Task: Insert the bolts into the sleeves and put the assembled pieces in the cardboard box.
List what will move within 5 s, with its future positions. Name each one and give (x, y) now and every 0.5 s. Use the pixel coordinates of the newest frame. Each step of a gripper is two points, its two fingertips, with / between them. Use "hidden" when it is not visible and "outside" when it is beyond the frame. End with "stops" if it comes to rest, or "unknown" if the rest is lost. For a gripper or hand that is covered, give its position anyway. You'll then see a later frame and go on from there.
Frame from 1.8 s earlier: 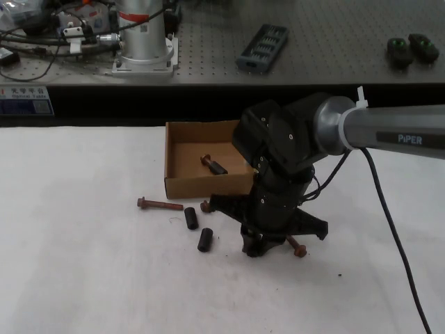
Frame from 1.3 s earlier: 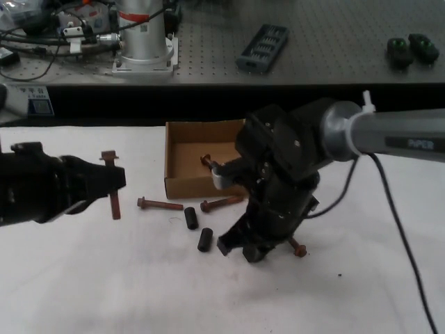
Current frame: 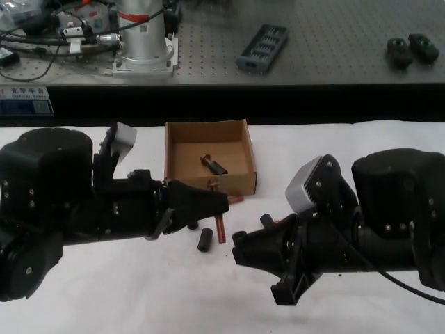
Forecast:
rusty flange bolt: (218, 211) (219, 196) (218, 182) (221, 175) (232, 184) (233, 193) (232, 196) (232, 194) (230, 190) (229, 186) (230, 186)
black cylindrical sleeve: (241, 242) (240, 240) (237, 234) (236, 230) (236, 230) (235, 229) (236, 230) (236, 230) (235, 227) (234, 225) (233, 216)
robot's left gripper: (220, 209)/(223, 208) (223, 194)/(226, 194) (216, 182)/(220, 182) (219, 169)/(223, 169) (235, 182)/(238, 183) (237, 192)/(239, 192) (235, 195)/(238, 196) (232, 180)/(235, 181) (231, 176)/(235, 177) (231, 181)/(234, 182) (231, 182)/(234, 183)
robot's right gripper: (241, 255)/(245, 250) (239, 250)/(243, 245) (233, 238)/(237, 234) (233, 239)/(237, 235) (233, 239)/(237, 235) (233, 239)/(237, 235) (232, 240)/(236, 237) (232, 243)/(236, 239) (231, 239)/(235, 235) (230, 235)/(234, 231) (229, 220)/(233, 216)

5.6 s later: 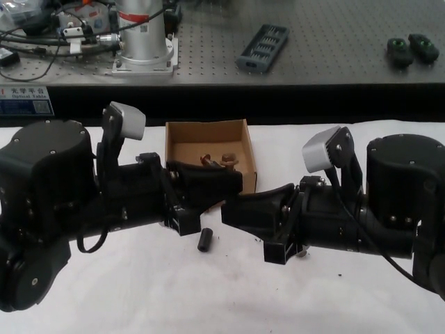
rusty flange bolt: (232, 188) (230, 169) (223, 154) (212, 145) (212, 141) (201, 161) (191, 176) stops
black cylindrical sleeve: (233, 204) (229, 172) (223, 146) (211, 138) (210, 135) (201, 159) (192, 177) (192, 177) (192, 177) (192, 177) hidden
assembled bolt with black sleeve: (216, 166) (216, 166) (216, 166) (216, 166) (216, 166) (225, 166) (239, 166) stops
robot's left gripper: (233, 185)/(237, 188) (167, 137)/(192, 142) (39, 98)/(72, 100) (57, 187)/(78, 187) (57, 187)/(78, 188) (57, 187)/(78, 188) (53, 188)/(75, 184) (133, 206)/(151, 190) (141, 195)/(158, 179) (121, 181)/(139, 166) (2, 60)/(27, 52)
robot's right gripper: (227, 209)/(232, 206) (234, 200)/(238, 197) (223, 149)/(228, 147) (202, 142)/(206, 141) (220, 126)/(225, 125) (197, 133)/(221, 132) (241, 138)/(259, 134) (300, 204)/(321, 201) (301, 205)/(322, 203) (257, 218)/(275, 214) (179, 191)/(193, 180)

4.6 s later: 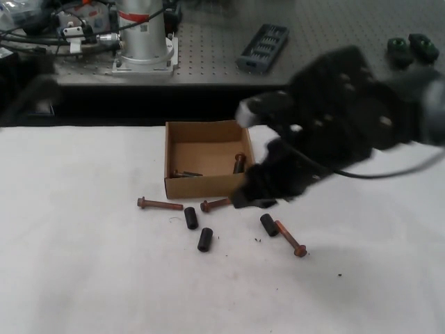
robot's left gripper: (92, 153)/(109, 140) outside/(28, 55) outside outside outside outside outside stops
robot's right gripper: (239, 203)/(255, 196) (172, 201)/(186, 189) (167, 221)/(177, 202) (158, 201)/(166, 183) (147, 200)/(155, 183) (147, 212)/(156, 196) (143, 220)/(152, 203) (138, 224)/(147, 207) (138, 225)/(147, 208) (140, 228)/(149, 211) (146, 226)/(152, 210)

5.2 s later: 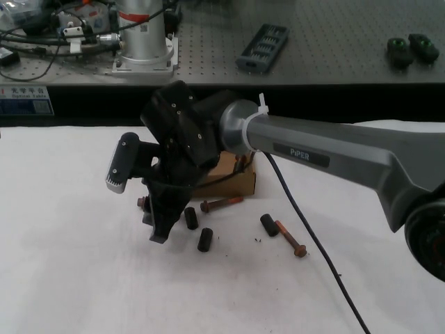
rusty flange bolt: (160, 205) (160, 206) (159, 207) (159, 208) (155, 216) (153, 231) (155, 258) (162, 300) (163, 308) stops
robot's left gripper: outside outside outside outside outside outside outside outside outside (102, 264)/(114, 232) (151, 303)/(163, 274)
robot's right gripper: (147, 220)/(152, 204) (159, 211)/(164, 195) (166, 206)/(171, 191) (165, 223)/(171, 209) (165, 227)/(168, 221) (161, 242)/(162, 239) (163, 256)/(166, 254) (157, 301)/(173, 286) (197, 239)/(209, 227) (309, 97)/(326, 89) (320, 123)/(337, 120)

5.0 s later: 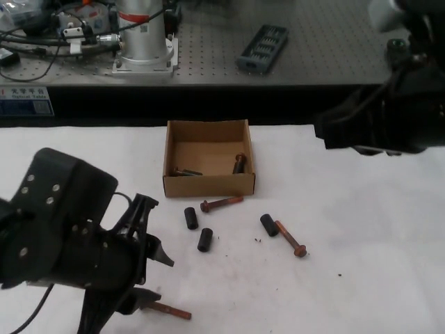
rusty flange bolt: (163, 308) (163, 308) (163, 308) (163, 308) (163, 308) (163, 311) (156, 308) (82, 194) (24, 94) hidden hidden
robot's left gripper: (151, 303)/(163, 274) (152, 308)/(163, 286) (141, 327)/(154, 305) (142, 329)/(155, 307) (149, 317)/(160, 295) (168, 313)/(176, 298) (158, 320)/(163, 315) (97, 199)/(103, 197) (20, 93)/(29, 93) outside/(8, 64) outside
robot's right gripper: (320, 123)/(337, 120) (324, 179)/(339, 175) (326, 173)/(341, 169) (327, 172)/(343, 168) (327, 172)/(343, 168) (329, 181)/(345, 177) (329, 184)/(345, 180) (283, 233)/(297, 231) (224, 211)/(247, 211) (209, 221)/(235, 230) (184, 246)/(209, 256)

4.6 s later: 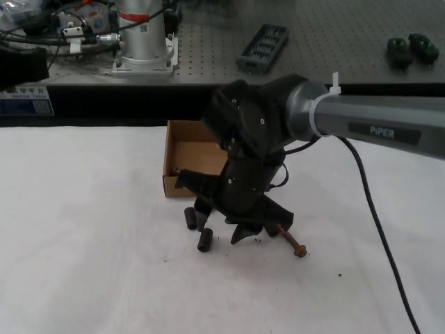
rusty flange bolt: hidden hidden hidden hidden hidden hidden hidden (157, 123) (178, 141) (204, 164) (230, 187)
black cylindrical sleeve: (205, 240) (204, 240) (202, 240) (210, 245) (224, 253) (232, 256) (237, 245) (241, 226) (242, 228) (242, 236) (243, 243)
robot's left gripper: outside/(2, 58) outside outside outside outside outside (46, 111)/(53, 111) (149, 124)/(153, 122) (201, 139)/(204, 137) (223, 176)/(225, 176) (230, 190)/(232, 189)
robot's right gripper: (204, 226)/(230, 237) (184, 245)/(207, 254) (186, 233)/(206, 242) (199, 237)/(207, 240) (216, 253)/(227, 254) (225, 262)/(236, 262) (241, 217)/(247, 214) (238, 223)/(243, 220) (242, 264)/(246, 261) (237, 251)/(241, 248) (237, 252)/(241, 248)

